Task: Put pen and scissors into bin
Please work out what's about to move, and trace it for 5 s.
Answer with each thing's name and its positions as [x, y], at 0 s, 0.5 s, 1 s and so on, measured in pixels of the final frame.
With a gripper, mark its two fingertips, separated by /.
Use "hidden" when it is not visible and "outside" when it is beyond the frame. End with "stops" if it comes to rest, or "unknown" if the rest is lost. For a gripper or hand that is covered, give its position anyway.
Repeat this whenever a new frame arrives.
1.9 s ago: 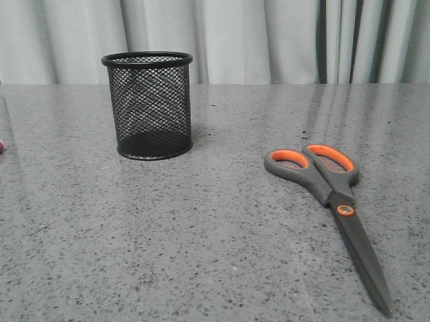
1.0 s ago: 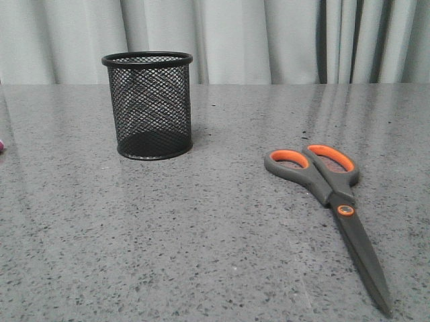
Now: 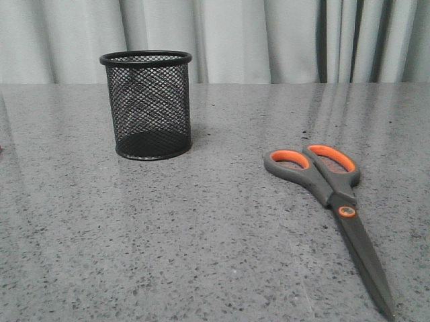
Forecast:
pink pen: [1, 146] [1, 146] [1, 146] [1, 146] hidden hidden [158, 37] [156, 73] [153, 91] stops
grey and orange scissors: [335, 203] [335, 203] [335, 203] [335, 203] [335, 203] [335, 203] [335, 203] [335, 203] [335, 203] [335, 203] [297, 163]
right gripper: outside outside outside outside outside outside outside outside [348, 47]/[390, 54] [329, 140]/[388, 135] outside

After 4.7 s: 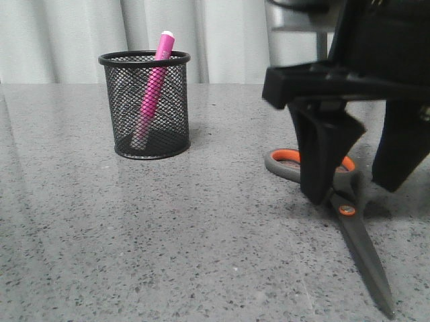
grey and orange scissors: [335, 203] [272, 137] [210, 72] [148, 7] [134, 46] [128, 57] stops
right gripper: [316, 202]/[387, 189] outside outside outside [118, 29]/[134, 27] [113, 36]/[136, 36] outside outside outside outside outside

